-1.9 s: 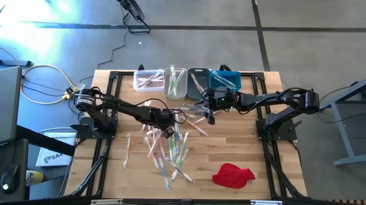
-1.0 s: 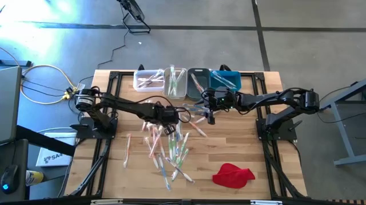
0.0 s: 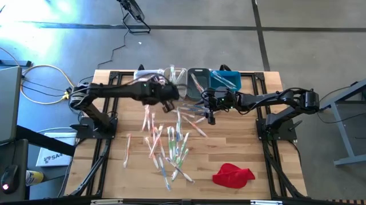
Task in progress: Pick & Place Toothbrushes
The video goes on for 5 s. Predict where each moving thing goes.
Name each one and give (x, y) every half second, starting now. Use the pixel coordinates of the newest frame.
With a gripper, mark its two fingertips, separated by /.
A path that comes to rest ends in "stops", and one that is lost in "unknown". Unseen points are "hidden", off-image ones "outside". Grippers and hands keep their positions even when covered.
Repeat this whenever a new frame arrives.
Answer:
orange wrapped toothbrush: hidden hidden hidden (164, 104) (184, 100) (188, 100) stops
robot's left gripper: (166, 90)/(166, 91) (166, 89)/(167, 89) (170, 98)/(170, 99) (173, 99)/(173, 100) (190, 97)/(191, 98) (193, 98)/(193, 99) stops
robot's right gripper: (196, 114)/(196, 105) (196, 114)/(196, 105) (196, 114)/(196, 105) (196, 114)/(196, 105) (195, 113)/(195, 104) (191, 109)/(190, 100) (188, 108)/(189, 98) (184, 109)/(184, 99) (184, 107)/(184, 100) (184, 107)/(184, 103) (184, 104)/(184, 104)

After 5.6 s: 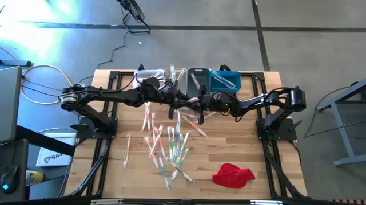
orange wrapped toothbrush: (189, 102) (189, 102) (188, 102) (187, 97) (196, 80) (203, 70) (205, 68) (201, 76) (198, 80) stops
robot's left gripper: (193, 99)/(192, 102) (193, 97)/(192, 103) (189, 97)/(189, 104) (171, 96)/(171, 103) (158, 100)/(159, 106) (156, 99)/(157, 106) stops
robot's right gripper: (184, 105)/(184, 104) (184, 105)/(184, 104) (184, 103)/(184, 102) (185, 99)/(185, 99) (194, 82)/(194, 81) (201, 72)/(201, 72) (203, 72)/(203, 72) (199, 80)/(199, 80) (195, 86)/(195, 85) (195, 86)/(196, 86) (195, 85)/(199, 84)

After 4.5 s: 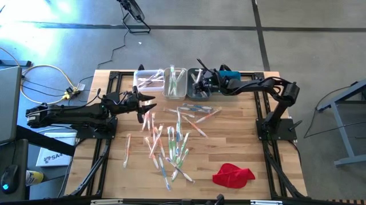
robot's right gripper: (195, 86)/(196, 86) (195, 85)/(199, 84) (192, 84)/(193, 83) (192, 82)/(193, 81) (189, 96)/(189, 96) (190, 110)/(190, 109) (193, 117)/(194, 117) (192, 119)/(192, 119) (192, 118)/(192, 117) (192, 118)/(192, 116) (193, 128)/(194, 123)

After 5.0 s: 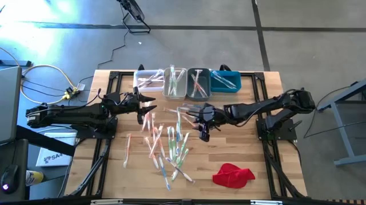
orange wrapped toothbrush: (194, 126) (194, 126) (194, 126) (194, 126) (194, 126) (194, 126) (194, 126) (193, 126) (190, 119) (194, 96) (197, 79)
robot's right gripper: (193, 128)/(194, 123) (197, 127)/(199, 123) (198, 128)/(200, 125) (197, 130)/(198, 127) (197, 132)/(198, 128) (197, 131)/(198, 128) (197, 130)/(198, 129) (197, 130)/(198, 129) (196, 126)/(196, 125) (202, 104)/(202, 104) (204, 85)/(204, 85)

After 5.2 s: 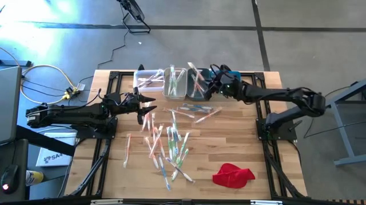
orange wrapped toothbrush: (198, 73) (194, 72) (196, 73) (197, 76) (197, 79) (196, 83) stops
robot's right gripper: (203, 82)/(203, 81) (198, 79)/(199, 79) (199, 80)/(199, 79) (200, 83)/(201, 82) (201, 84)/(201, 84) (199, 85)/(203, 83) (198, 82)/(200, 81) (191, 98)/(192, 96) (196, 114)/(197, 111) (206, 113)/(206, 110) (204, 113)/(205, 111)

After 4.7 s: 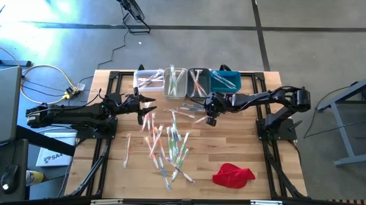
blue wrapped toothbrush: (193, 109) (193, 109) (193, 109) (192, 109) (192, 109) (192, 110) (193, 110) (194, 109) (194, 109) (188, 103) (190, 100)
robot's right gripper: (205, 113)/(206, 110) (205, 114)/(205, 112) (204, 113)/(204, 111) (201, 113)/(202, 111) (201, 113)/(203, 108) (202, 114)/(204, 110) (202, 114)/(204, 110) (203, 112)/(203, 112) (203, 112)/(203, 112) (200, 108)/(200, 108) (201, 106)/(201, 105)

